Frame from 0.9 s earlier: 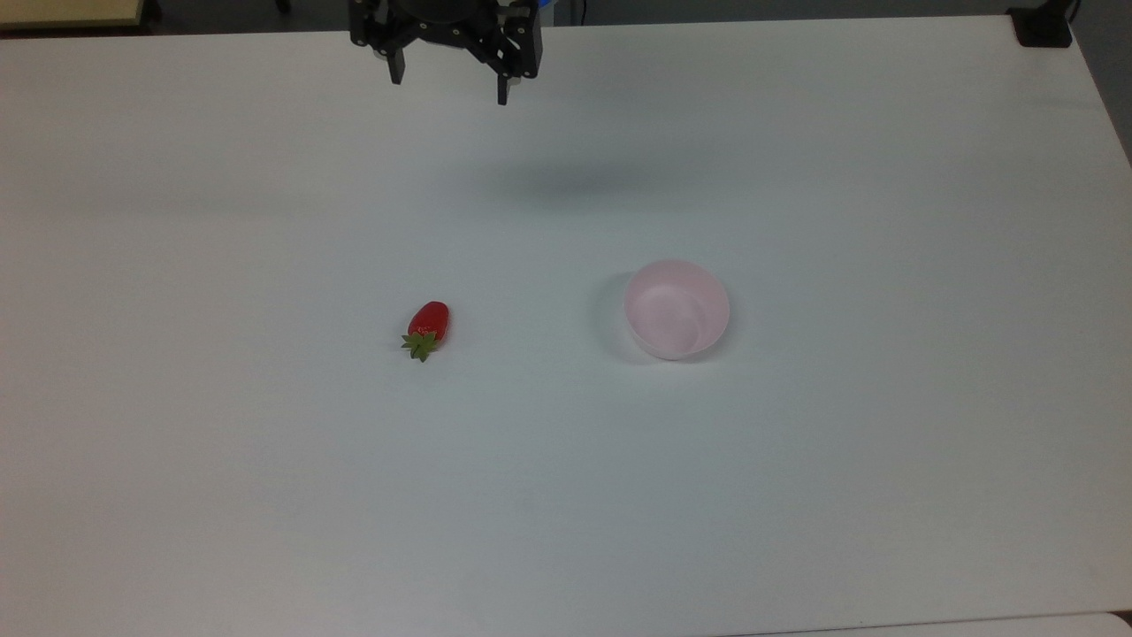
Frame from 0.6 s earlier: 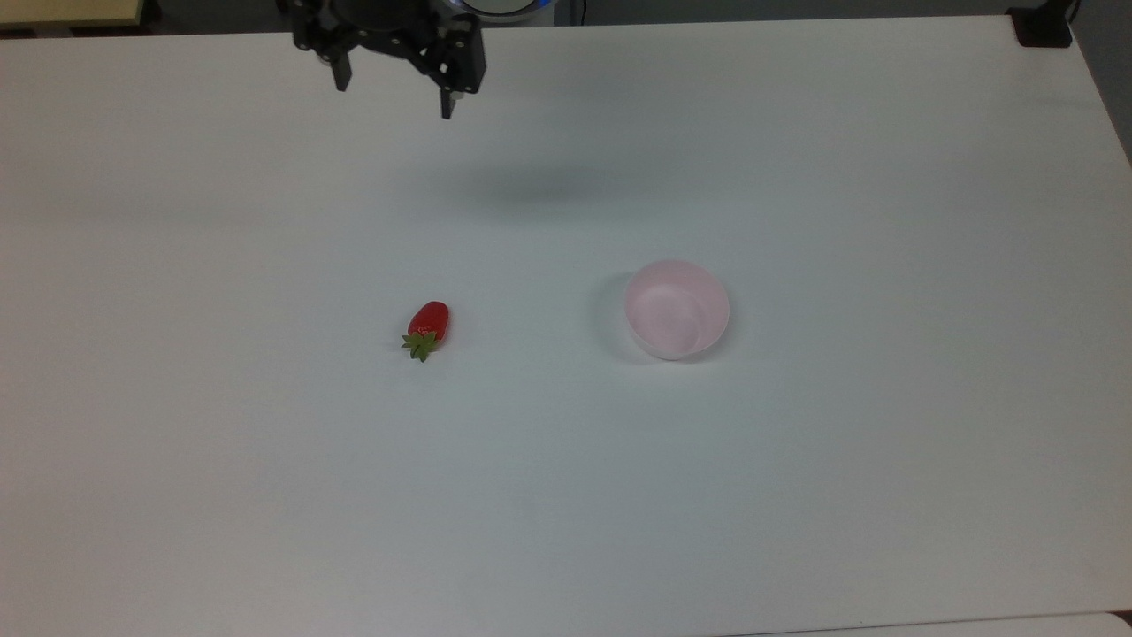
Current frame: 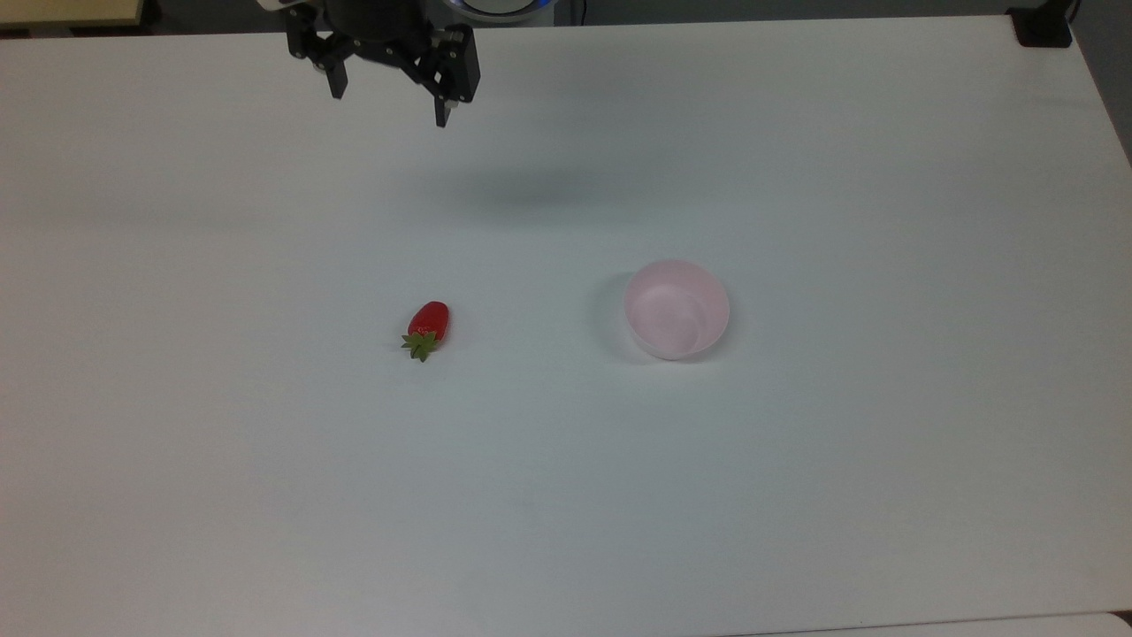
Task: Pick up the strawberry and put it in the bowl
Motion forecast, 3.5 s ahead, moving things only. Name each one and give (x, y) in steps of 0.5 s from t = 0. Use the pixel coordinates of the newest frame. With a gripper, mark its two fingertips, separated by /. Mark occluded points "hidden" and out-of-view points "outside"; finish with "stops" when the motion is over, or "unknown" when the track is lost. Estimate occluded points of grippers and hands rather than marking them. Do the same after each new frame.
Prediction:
red strawberry: (426, 329) (426, 329) (428, 330) (438, 334) (458, 329) (562, 313) (664, 294) (662, 296)
black robot gripper: (336, 96)/(440, 126) (347, 192)/(441, 218) (378, 285)/(452, 308) (413, 323)/(465, 344) (440, 327)/(480, 342) (540, 314)/(584, 325) (639, 292)/(692, 302) (628, 276)/(715, 292)

